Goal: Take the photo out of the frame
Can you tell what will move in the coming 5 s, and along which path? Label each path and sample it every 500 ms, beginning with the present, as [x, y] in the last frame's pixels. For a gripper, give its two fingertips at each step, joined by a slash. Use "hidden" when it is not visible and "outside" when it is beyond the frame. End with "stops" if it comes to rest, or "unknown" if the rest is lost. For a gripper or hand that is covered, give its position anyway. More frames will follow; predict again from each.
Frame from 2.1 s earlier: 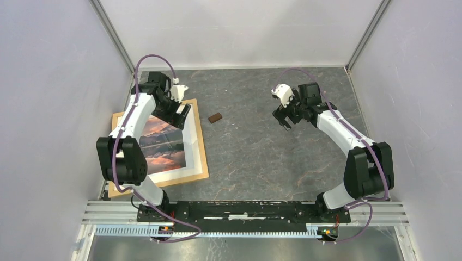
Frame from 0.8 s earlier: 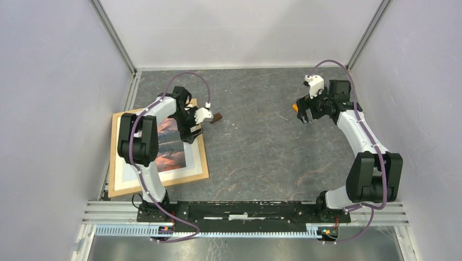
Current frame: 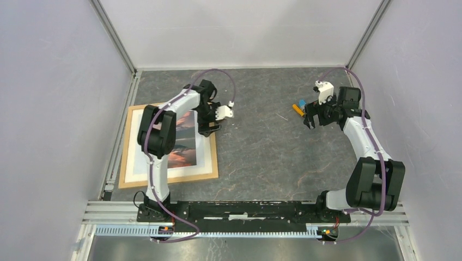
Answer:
wooden picture frame with sunset photo: [169, 142] [204, 137] [217, 138] [230, 140] [242, 141] [242, 141] [242, 141] [242, 141] [239, 134] stops
robot's left gripper: [208, 121]/[208, 136] [245, 123]/[245, 138] [279, 122]/[283, 138] [257, 119]/[261, 136] [213, 165]/[214, 184] [211, 160]/[213, 179] [203, 153]/[207, 171] [204, 166]/[204, 186] [197, 155]/[202, 173] [215, 156]/[216, 171] [234, 162]/[233, 176]
robot's right gripper: [305, 122]/[321, 114] [309, 121]/[326, 115] [312, 125]/[329, 119] [307, 128]/[322, 123] [291, 146]/[304, 141] [287, 147]/[300, 143] [284, 147]/[295, 142] [283, 148]/[293, 144] [280, 147]/[289, 143] [277, 148]/[286, 144] [285, 148]/[295, 146]

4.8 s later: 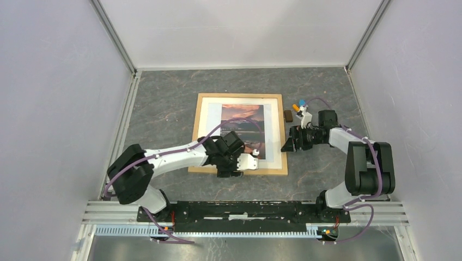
wooden picture frame with sunset photo: [239, 133] [239, 133] [239, 133] [239, 135] [239, 135] [240, 135] [241, 134] [239, 120] [238, 86] [233, 56] [230, 59]
robot's left gripper: [230, 160]/[229, 175] [239, 164]/[238, 176] [240, 170]/[240, 173] [241, 170]/[240, 173] [241, 170]/[241, 173] [242, 170]/[242, 173] [241, 153]/[244, 174] [214, 102]/[229, 116] [165, 88]/[186, 91] [144, 90]/[166, 88] [133, 86]/[155, 82]
robot's right gripper: [281, 149]/[292, 147] [287, 148]/[297, 147] [286, 149]/[296, 148] [283, 152]/[291, 151] [279, 157]/[281, 162] [276, 163]/[277, 166] [277, 163]/[277, 164] [278, 142]/[279, 143] [276, 107]/[278, 107] [277, 76]/[279, 75] [265, 68]/[268, 65]

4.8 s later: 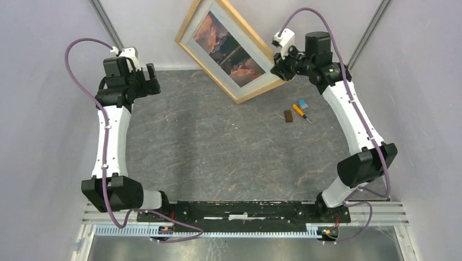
wooden picture frame with sunset photo: [230, 49] [231, 80] [232, 110] [232, 123] [232, 130] stops
orange-handled screwdriver: [301, 113] [301, 113] [301, 113] [301, 113] [301, 113] [301, 113] [301, 113] [301, 113] [301, 114] [294, 96] [259, 110]
robot's left gripper: [136, 90]/[158, 85] [121, 86]/[143, 79] [132, 96]/[152, 91] [140, 112]/[160, 108] [145, 114]/[165, 113] [153, 114]/[172, 115] [159, 109]/[177, 113] [158, 109]/[177, 112] [158, 107]/[177, 111] [156, 77]/[176, 82] [212, 109]/[220, 119]
robot's right gripper: [272, 69]/[274, 66] [262, 96]/[264, 93] [263, 132]/[263, 129] [265, 168]/[263, 152] [261, 170]/[256, 150] [267, 141]/[267, 121] [296, 114]/[307, 103] [300, 119]/[306, 113] [306, 117]/[307, 116] [299, 101]/[299, 101] [254, 112]/[254, 112]

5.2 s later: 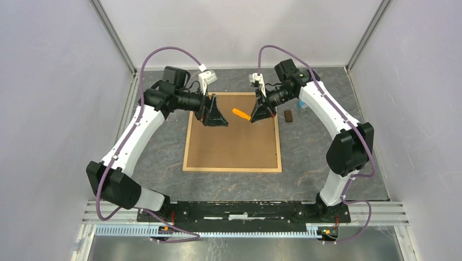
wooden picture frame with sunset photo: [232, 132] [232, 132] [232, 132] [232, 132] [232, 132] [232, 132] [232, 132] [232, 132] [230, 133] [226, 135] [215, 139]
orange-handled screwdriver: [246, 116] [241, 131] [239, 134] [239, 135] [239, 136] [240, 137] [229, 128] [225, 121] [219, 117] stops
robot's left gripper: [221, 115]/[228, 124] [233, 119]/[239, 124] [236, 129]/[239, 133] [236, 134]/[239, 137] [238, 136]/[239, 138] [239, 137]/[240, 139] [228, 129]/[230, 129] [225, 121]/[227, 121] [216, 113]/[218, 113] [212, 115]/[214, 115] [215, 117]/[217, 116]
robot's right gripper: [250, 119]/[250, 119] [243, 132]/[243, 132] [241, 135]/[241, 135] [241, 137]/[241, 137] [241, 138]/[241, 138] [241, 139]/[241, 139] [263, 119]/[265, 112] [279, 118]/[281, 106] [280, 118]/[278, 106] [273, 125]/[271, 114] [260, 129]/[259, 118]

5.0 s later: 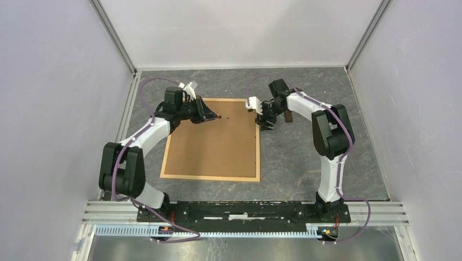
orange-handled screwdriver: [216, 117] [230, 112] [237, 112] [242, 111] [241, 110] [241, 110] [242, 110] [244, 110] [247, 110] [247, 108] [237, 101]
robot's left gripper: [215, 117]/[217, 116] [230, 113]/[232, 112] [241, 109]/[242, 108] [241, 112]/[242, 111] [239, 111]/[241, 109] [241, 112]/[242, 111] [242, 111]/[243, 110] [245, 111]/[247, 109] [248, 112]/[250, 111] [249, 112]/[251, 111] [238, 101]/[240, 100]
robot's right gripper: [260, 129]/[260, 118] [270, 115]/[274, 104] [267, 128]/[270, 119] [264, 124]/[266, 116] [260, 123]/[261, 114] [259, 123]/[260, 115] [259, 123]/[259, 115] [259, 123]/[260, 115] [260, 124]/[260, 115] [261, 122]/[262, 114] [266, 116]/[273, 110]

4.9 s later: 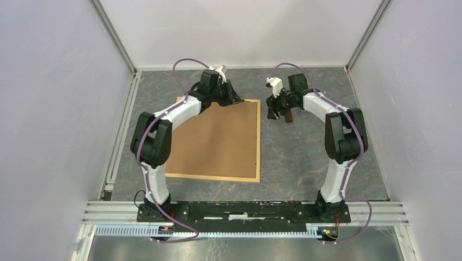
orange-handled screwdriver: [240, 100] [225, 103] [224, 104] [223, 104] [222, 104] [222, 106] [222, 107] [222, 108] [222, 111] [228, 122] [235, 133]
robot's left gripper: [239, 101]/[241, 101] [225, 104]/[228, 103] [224, 105]/[226, 104] [223, 105]/[225, 104] [222, 104]/[224, 103] [222, 107]/[224, 106] [222, 108]/[224, 107] [222, 109]/[224, 108] [222, 112]/[225, 112] [227, 125]/[229, 124] [234, 135]/[236, 134]
robot's right gripper: [267, 117]/[274, 111] [253, 113]/[265, 109] [253, 112]/[265, 110] [256, 112]/[263, 110] [258, 112]/[261, 111] [258, 111]/[261, 111] [252, 110]/[263, 110] [256, 111]/[262, 111] [253, 110]/[265, 110] [266, 105]/[284, 101] [265, 142]/[279, 135]

